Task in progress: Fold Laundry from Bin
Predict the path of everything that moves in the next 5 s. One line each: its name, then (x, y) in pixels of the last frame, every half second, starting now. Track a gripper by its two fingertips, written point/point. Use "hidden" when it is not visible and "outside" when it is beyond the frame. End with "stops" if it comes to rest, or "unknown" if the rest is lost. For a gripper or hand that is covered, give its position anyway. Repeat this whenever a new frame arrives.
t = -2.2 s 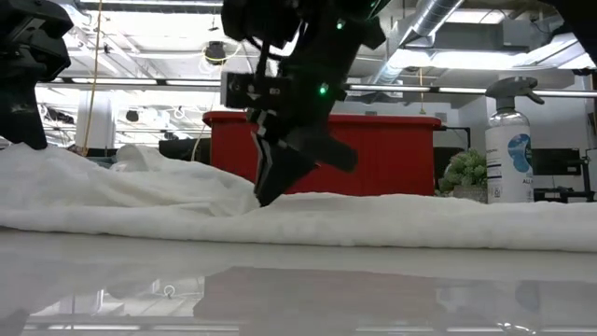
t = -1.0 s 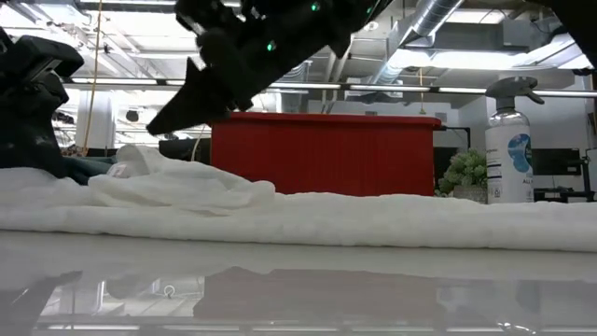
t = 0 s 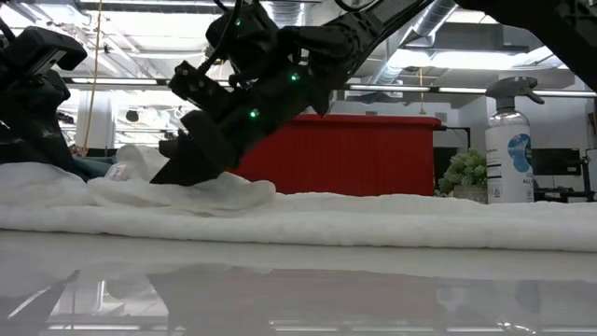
robot's left gripper: (59, 179)/(69, 169) (59, 178)/(70, 169) (51, 183)/(61, 174) (47, 190)/(57, 183) (36, 198)/(44, 193) outside (71, 35)/(70, 29) (183, 44)/(183, 44) (187, 4)/(187, 4) (174, 143)/(174, 143) (156, 193)/(156, 193)
robot's right gripper: (153, 186)/(160, 185) (156, 170)/(157, 170) (176, 184)/(178, 184) (177, 183)/(181, 183) (206, 133)/(207, 134) (342, 144)/(336, 147) (506, 183)/(500, 184) (539, 137)/(539, 137) (573, 180)/(573, 180) (544, 175)/(544, 175) (547, 189)/(547, 189)

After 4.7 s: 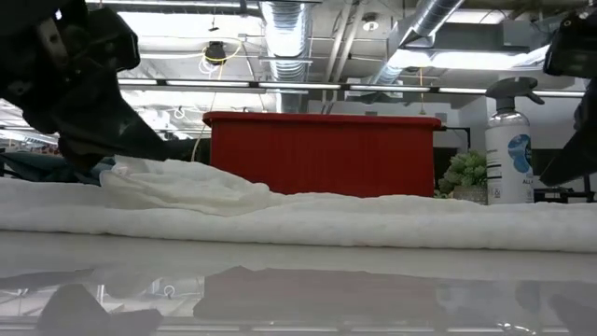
white garment: (276, 213) (276, 214) (278, 221) (282, 237) (288, 255) stops
robot's left gripper: (166, 153)/(166, 153) (152, 223)/(152, 223) (67, 240)/(67, 240) outside outside outside outside (114, 18)/(116, 5) (164, 97)/(168, 80) (147, 162)/(149, 150) (153, 166)/(154, 156)
robot's right gripper: (545, 181)/(545, 181) (553, 193)/(553, 193) outside outside outside outside outside (526, 35)/(522, 48) (483, 93)/(470, 98) (473, 132)/(456, 133) (501, 188)/(481, 188)

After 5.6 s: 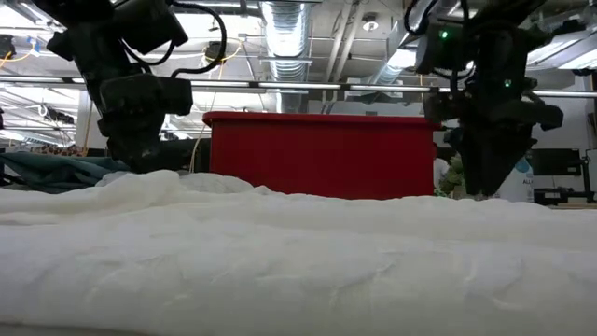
white garment: (289, 258) (289, 258) (289, 258) (293, 251) (296, 240) (297, 228) (298, 215) (295, 208) (297, 224) (289, 238) (285, 243)
robot's left gripper: (163, 187)/(165, 181) (164, 187)/(166, 183) (167, 184)/(167, 184) (182, 157)/(182, 157) (165, 131)/(165, 131) (138, 85)/(138, 85) (101, 64)/(101, 64) (44, 36)/(44, 36) outside outside outside
robot's right gripper: (487, 195)/(472, 195) (504, 230)/(496, 230) (496, 209)/(495, 209) (499, 179)/(498, 179) (536, 152)/(535, 152) outside outside outside outside outside outside

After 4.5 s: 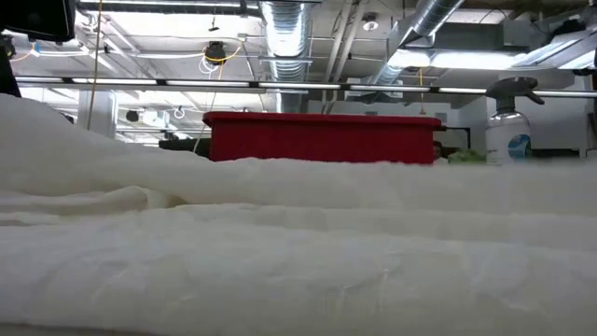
white garment: (289, 238) (285, 243) (285, 243) (285, 243) (285, 243) (284, 242) (283, 241) (282, 240) (278, 235) (276, 237) (275, 241)
robot's left gripper: outside outside outside (78, 115)/(85, 91) (103, 177)/(116, 159) (98, 182)/(107, 164) (54, 119)/(55, 119) (10, 123)/(10, 123) outside (22, 94)/(22, 94) outside

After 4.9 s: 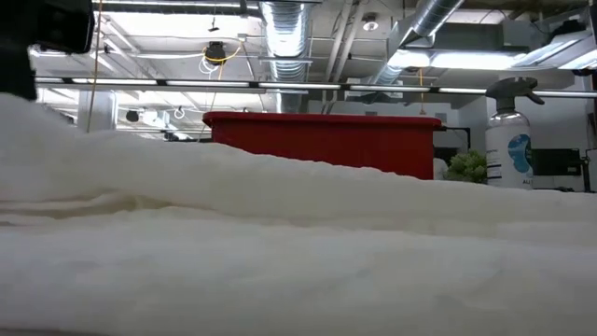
robot's left gripper: (20, 128)/(19, 96) outside outside outside outside outside outside outside outside outside (128, 136)/(125, 127)

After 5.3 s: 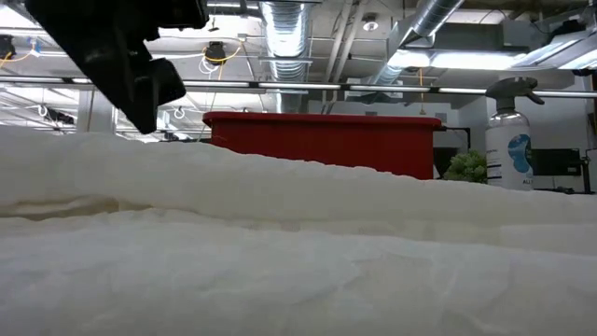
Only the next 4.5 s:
white garment: (278, 245) (278, 245) (278, 245) (270, 236) (269, 234) (270, 237) stops
robot's left gripper: (145, 128)/(123, 105) (109, 188)/(56, 160) (116, 177)/(99, 165) (186, 82)/(186, 82) (154, 81)/(146, 64) (109, 103)/(95, 70) (13, 125)/(9, 109) outside outside outside

